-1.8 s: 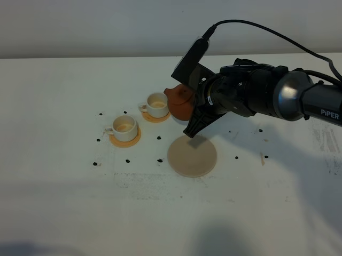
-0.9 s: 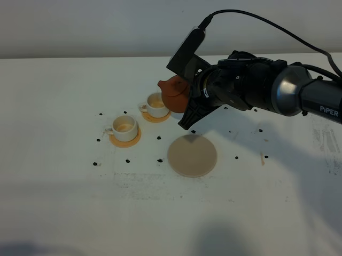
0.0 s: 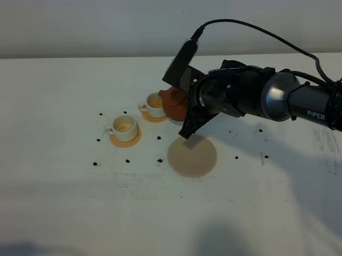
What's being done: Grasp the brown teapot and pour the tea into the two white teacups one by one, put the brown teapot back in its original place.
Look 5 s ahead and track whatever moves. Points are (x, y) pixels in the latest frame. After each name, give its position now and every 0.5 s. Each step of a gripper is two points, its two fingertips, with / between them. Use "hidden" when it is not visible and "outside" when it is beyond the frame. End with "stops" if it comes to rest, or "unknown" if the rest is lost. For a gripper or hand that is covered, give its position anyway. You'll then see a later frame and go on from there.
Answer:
brown teapot: (176, 103) (180, 108) (180, 106) (180, 104) (181, 102) (182, 100) (182, 99) (182, 100) (181, 100) (182, 98) (182, 96)
black robot gripper: (191, 110)/(193, 107) (195, 112)/(197, 109) (195, 110)/(197, 107) (195, 108)/(197, 104) (196, 105)/(197, 102) (197, 103)/(198, 100) (198, 102)/(200, 99) (198, 103)/(199, 100) (197, 103)/(199, 100) (198, 101)/(199, 98) (198, 99)/(199, 96)

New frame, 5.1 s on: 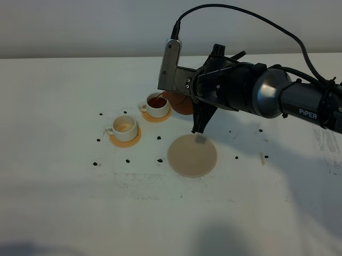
brown teapot: (182, 97) (182, 97) (181, 99) (178, 102) (177, 94) (185, 75) (190, 76) (191, 82) (192, 88) (194, 87) (187, 77)
black robot gripper: (198, 99)/(199, 96) (198, 99)/(199, 96) (197, 101)/(198, 98) (193, 107)/(195, 103) (191, 102)/(193, 99) (199, 85)/(201, 82) (203, 87)/(206, 84) (204, 93)/(206, 90) (204, 98)/(207, 96) (206, 98)/(208, 96) (201, 89)/(203, 86)

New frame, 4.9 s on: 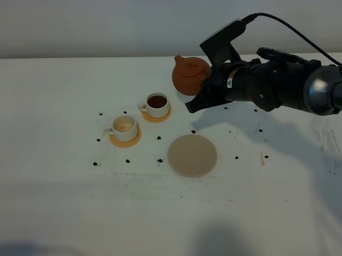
brown teapot: (191, 76) (167, 86) (145, 110) (141, 128) (143, 132) (145, 129) (147, 126) (149, 124) stops
black robot gripper: (204, 87)/(207, 85) (183, 97)/(186, 94) (163, 120)/(166, 116) (160, 135)/(162, 131) (161, 139)/(163, 135) (163, 136)/(165, 132) (165, 132)/(167, 128) (167, 130)/(169, 126) (169, 129)/(170, 126) (167, 125)/(169, 121) (167, 126)/(169, 122)

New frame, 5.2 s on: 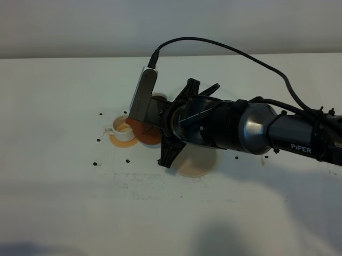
brown teapot: (150, 125) (151, 121) (152, 119) (152, 118) (152, 116) (152, 115) (153, 114) (153, 113) (153, 111) stops
black robot gripper: (167, 127)/(169, 124) (169, 124)/(170, 121) (170, 122)/(171, 118) (170, 121)/(171, 117) (170, 119)/(171, 116) (170, 117)/(170, 114) (171, 116)/(172, 112) (172, 115)/(172, 111) (172, 113)/(172, 109) stops

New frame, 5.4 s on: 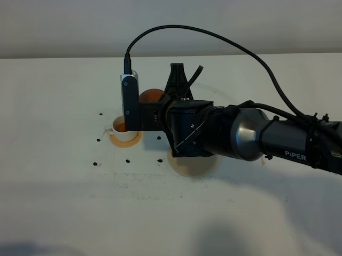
brown teapot: (152, 110) (149, 109) (149, 115) (148, 116) (145, 109) (146, 110) (147, 109) (148, 109) (149, 108) (148, 109) (145, 109)
black robot gripper: (170, 111)/(170, 108) (167, 111)/(167, 107) (166, 116)/(166, 112) (165, 116)/(165, 113) (162, 110)/(162, 106) (163, 110)/(162, 106) (164, 109)/(163, 106) (165, 109)/(164, 105) (166, 109)/(165, 105) (165, 111)/(165, 107) (162, 113)/(163, 110)

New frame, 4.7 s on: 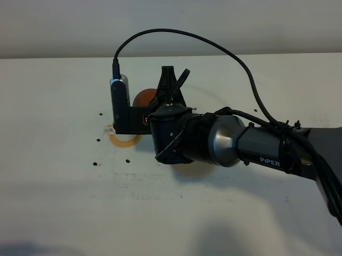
brown teapot: (148, 109) (143, 108) (137, 107) (140, 126) (141, 141) (143, 156) (144, 156) (144, 141) (167, 140) (187, 140) (190, 142)
black robot gripper: (165, 111)/(165, 108) (160, 115)/(162, 111) (156, 118)/(159, 115) (156, 141)/(159, 138) (157, 157)/(160, 153) (158, 170)/(161, 166) (159, 170)/(162, 167) (159, 155)/(162, 152) (181, 154)/(184, 151) (200, 154)/(203, 151) (203, 155)/(207, 152)

